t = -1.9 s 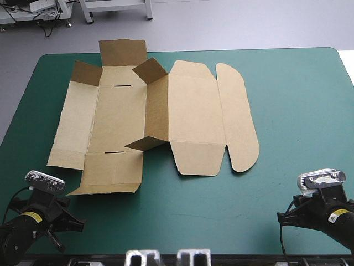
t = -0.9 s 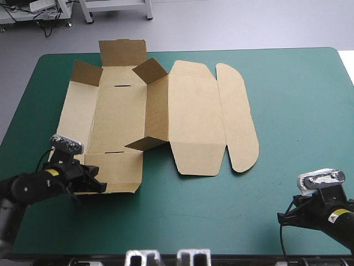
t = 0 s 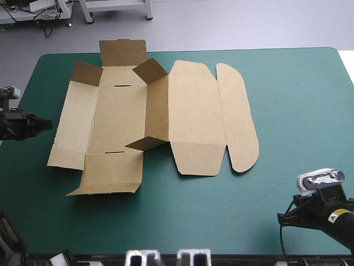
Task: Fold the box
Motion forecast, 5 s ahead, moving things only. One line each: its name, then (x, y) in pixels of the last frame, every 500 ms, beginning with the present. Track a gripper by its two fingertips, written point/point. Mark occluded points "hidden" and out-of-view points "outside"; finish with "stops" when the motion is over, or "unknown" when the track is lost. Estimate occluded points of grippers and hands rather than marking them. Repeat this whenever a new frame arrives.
brown cardboard box: (150, 117) (150, 117) (150, 117) (151, 117) (153, 118) (161, 119) (172, 123) (182, 136) (182, 159) (182, 165) (183, 166)
left gripper: (52, 122)/(52, 127) (58, 128)/(56, 134) (65, 134)/(60, 141) (69, 131)/(62, 139) (81, 131)/(75, 135) (89, 125)/(85, 127) (100, 112)/(97, 114) (119, 95)/(117, 98) (144, 89)/(144, 93) (151, 89)/(151, 93) (153, 91)/(154, 96)
right gripper: (296, 209)/(300, 207) (296, 210)/(300, 207) (296, 210)/(300, 208) (296, 212)/(300, 210) (296, 212)/(300, 210) (296, 211)/(301, 209) (296, 210)/(301, 208) (297, 199)/(301, 197) (297, 175)/(301, 172) (295, 148)/(298, 145) (292, 120)/(294, 118)

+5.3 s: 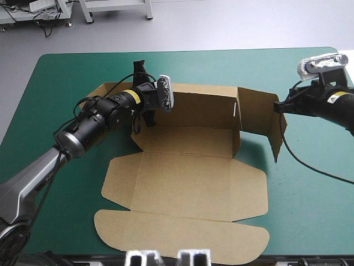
brown cardboard box: (183, 167) (183, 164) (180, 157) (180, 157) (176, 157) (165, 150) (170, 146) stops
left gripper: (154, 93)/(155, 97) (157, 90)/(157, 94) (158, 87)/(158, 91) (158, 88)/(158, 92) (153, 88)/(153, 93) (141, 82)/(142, 87) (147, 82)/(148, 87) (143, 81)/(143, 85) (143, 80)/(144, 85) (144, 80)/(145, 84) (147, 81)/(148, 85)
right gripper: (290, 103)/(292, 100) (276, 85)/(278, 83) (262, 68)/(263, 65) (260, 72)/(261, 69) (257, 68)/(258, 65) (247, 62)/(248, 59) (238, 58)/(239, 56) (231, 75)/(232, 72) (225, 88)/(225, 85) (220, 101)/(220, 97) (221, 109)/(221, 106)

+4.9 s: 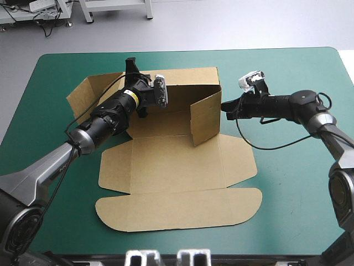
brown cardboard box: (169, 149) (169, 149) (170, 149) (176, 145) (177, 143) (178, 144) (180, 144) (182, 143) (197, 155) (200, 159) (200, 162)
left gripper: (147, 81)/(148, 85) (148, 81)/(149, 86) (152, 83)/(152, 88) (155, 84)/(156, 89) (155, 84)/(156, 89) (155, 83)/(156, 91) (161, 80)/(163, 103) (182, 82)/(181, 113) (126, 65)/(143, 87) (98, 69)/(115, 84) (79, 78)/(90, 88)
right gripper: (221, 109)/(221, 105) (219, 111)/(219, 107) (205, 115)/(205, 112) (201, 105)/(204, 103) (206, 98)/(215, 98) (220, 93)/(225, 93) (223, 93)/(227, 92) (224, 90)/(228, 89) (227, 93)/(231, 92) (227, 91)/(232, 90) (227, 88)/(233, 87)

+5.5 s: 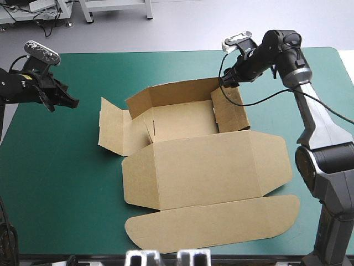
brown cardboard box: (201, 164) (200, 164) (200, 164) (205, 158) (210, 142) (206, 121) (204, 116) (205, 119) (207, 122) (207, 125) (194, 125)
left gripper: (61, 86)/(68, 91) (61, 86)/(68, 91) (61, 85)/(68, 90) (60, 80)/(66, 84) (67, 78)/(70, 82) (91, 86)/(92, 90) (120, 85)/(120, 89) (135, 81)/(135, 85) (144, 76)/(144, 80) (149, 73)/(149, 78) (143, 76)/(138, 84)
right gripper: (226, 85)/(233, 84) (229, 96)/(238, 94) (233, 119)/(243, 115) (239, 114)/(246, 111) (247, 95)/(253, 93) (251, 79)/(257, 78) (251, 75)/(257, 74) (245, 75)/(250, 74) (237, 75)/(242, 73) (230, 74)/(235, 73) (220, 76)/(225, 75)

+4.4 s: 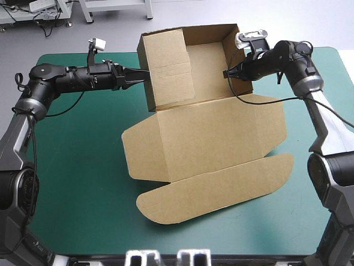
brown cardboard box: (209, 125) (195, 125) (187, 125) (181, 127) (186, 148) (185, 161) (186, 161) (191, 161) (201, 158) (196, 148) (191, 139)
left gripper: (150, 73)/(150, 77) (143, 76)/(139, 83) (144, 80)/(133, 86) (136, 83)/(127, 87) (142, 98)/(136, 99) (145, 108)/(139, 108) (147, 108)/(141, 108) (151, 111)/(145, 109) (156, 113)/(146, 109) (141, 96)/(129, 91) (127, 79)/(112, 73)
right gripper: (231, 74)/(237, 73) (220, 76)/(226, 74) (215, 78)/(220, 77) (213, 82)/(218, 81) (222, 105)/(227, 104) (223, 116)/(229, 115) (224, 116)/(230, 115) (222, 117)/(233, 114) (218, 114)/(239, 109) (224, 104)/(240, 101) (230, 94)/(242, 92)

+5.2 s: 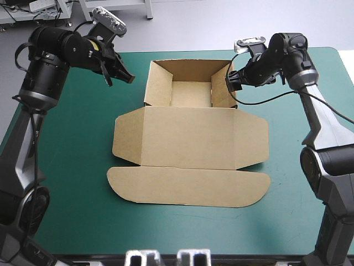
brown cardboard box: (189, 136) (189, 136) (195, 139) (211, 142) (238, 134) (286, 120) (304, 123) (303, 126) stops
left gripper: (122, 74)/(107, 67) (95, 134)/(79, 125) (80, 166)/(63, 157) (80, 166)/(63, 158) (80, 165)/(63, 156) (80, 163)/(63, 154) (80, 161)/(63, 153) (80, 161)/(63, 153) (80, 161)/(63, 153) (82, 164)/(64, 156) (82, 167)/(65, 159)
right gripper: (232, 91)/(242, 89) (226, 94)/(239, 92) (223, 102)/(235, 99) (234, 99)/(240, 96) (261, 90)/(267, 88) (325, 85)/(330, 84) (346, 91)/(353, 91) (342, 87)/(353, 88) (336, 62)/(347, 63) (313, 83)/(327, 81) (297, 126)/(313, 123)

